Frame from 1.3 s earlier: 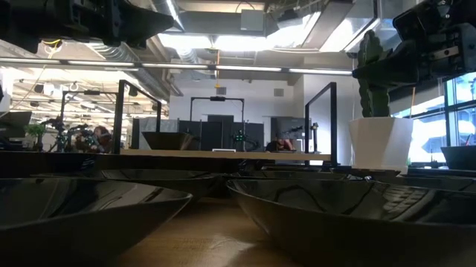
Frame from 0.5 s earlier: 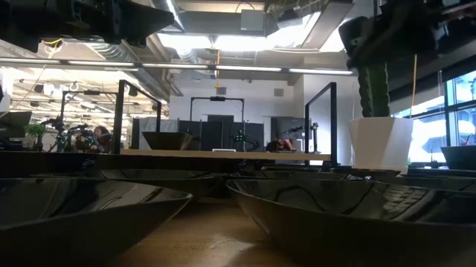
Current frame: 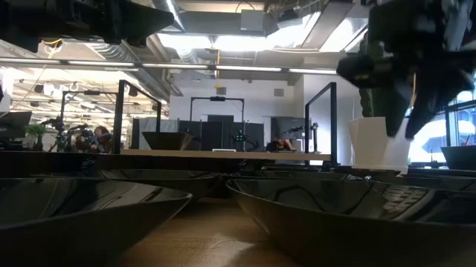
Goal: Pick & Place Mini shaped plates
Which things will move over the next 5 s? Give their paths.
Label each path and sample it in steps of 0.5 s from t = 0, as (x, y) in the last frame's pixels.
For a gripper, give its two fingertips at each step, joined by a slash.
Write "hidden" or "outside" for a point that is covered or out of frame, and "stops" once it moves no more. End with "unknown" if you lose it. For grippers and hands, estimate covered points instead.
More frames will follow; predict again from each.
small black bowl: (374, 178) (374, 178) (374, 178) (374, 178) (367, 171) (352, 163) (304, 153) (257, 142) (219, 135) (222, 144) (222, 145)
robot's right gripper: (403, 143)/(388, 140) (409, 162)/(371, 152) (400, 167)/(367, 160) (390, 193)/(363, 184) (377, 189)/(371, 187) (376, 161)/(375, 161) (317, 90)/(316, 90) (238, 88)/(238, 88) (217, 146)/(217, 146) (220, 148)/(220, 148) (221, 150)/(219, 145)

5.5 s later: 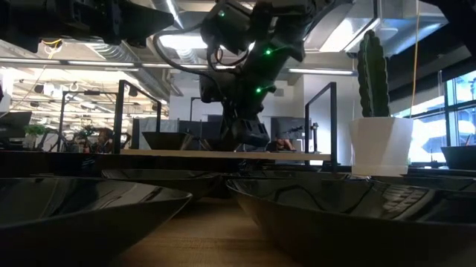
robot's left gripper: (173, 20)/(173, 19) (173, 18)/(173, 18) (173, 22)/(173, 22) (173, 23)/(173, 23) (174, 24)/(174, 24) (174, 24)/(174, 24) (174, 13)/(174, 13) outside outside outside (173, 1)/(172, 1)
robot's right gripper: (224, 141)/(222, 132) (224, 130)/(222, 121) (240, 5)/(236, 7) outside outside outside outside outside outside outside outside

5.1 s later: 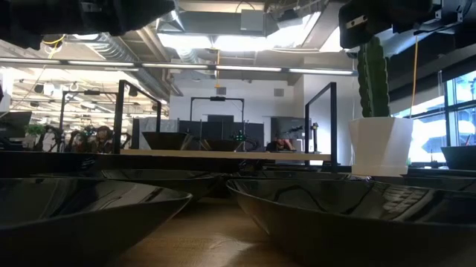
robot's right gripper: outside outside outside (355, 15)/(353, 16) (414, 48)/(413, 49) (440, 117)/(439, 117) (406, 115)/(405, 115) (407, 133)/(406, 133) (416, 149)/(409, 147) (422, 163)/(408, 156) (417, 166)/(405, 159)

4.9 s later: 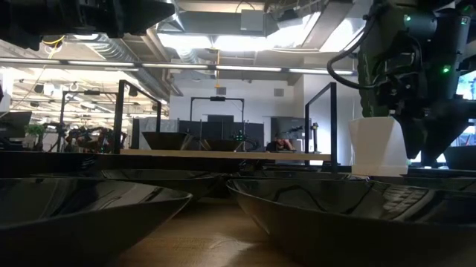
robot's right gripper: (420, 166)/(407, 159) (420, 166)/(410, 159) (434, 169)/(426, 164) (425, 168)/(419, 162) (427, 168)/(426, 163) (427, 167)/(429, 162) (436, 167)/(439, 162) (427, 165)/(432, 160) (422, 164)/(425, 159) (426, 166)/(425, 161) (415, 166)/(406, 162)

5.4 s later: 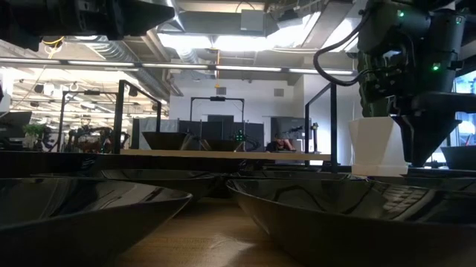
mini black square dish: (420, 181) (420, 181) (420, 181) (420, 181) (420, 181) (419, 181) (394, 166) (322, 97) (266, 93) (279, 136) (285, 144)
robot's right gripper: (411, 166)/(404, 162) (440, 170)/(426, 166) (426, 166)/(418, 166) (412, 164)/(415, 165) (423, 191)/(426, 186) (417, 189)/(417, 186) (400, 178)/(399, 177) (315, 88)/(315, 88) (256, 91)/(256, 91) (277, 140)/(277, 140) (283, 145)/(283, 145)

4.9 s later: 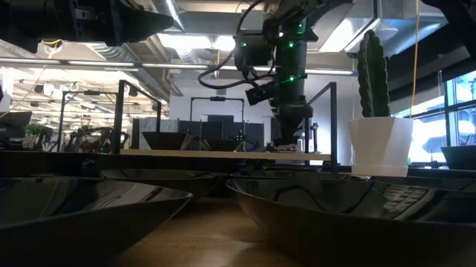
mini black square dish: (285, 144) (287, 145) (289, 146) stops
robot's right gripper: (283, 144)/(283, 144) (285, 147)/(285, 147) (288, 149)/(288, 148) (290, 150)/(289, 147) (294, 141)/(293, 138) (258, 94)/(251, 92) (238, 124)/(231, 118) (234, 139)/(228, 132) (229, 141)/(224, 134) (229, 149)/(227, 145) (233, 144)/(233, 143)

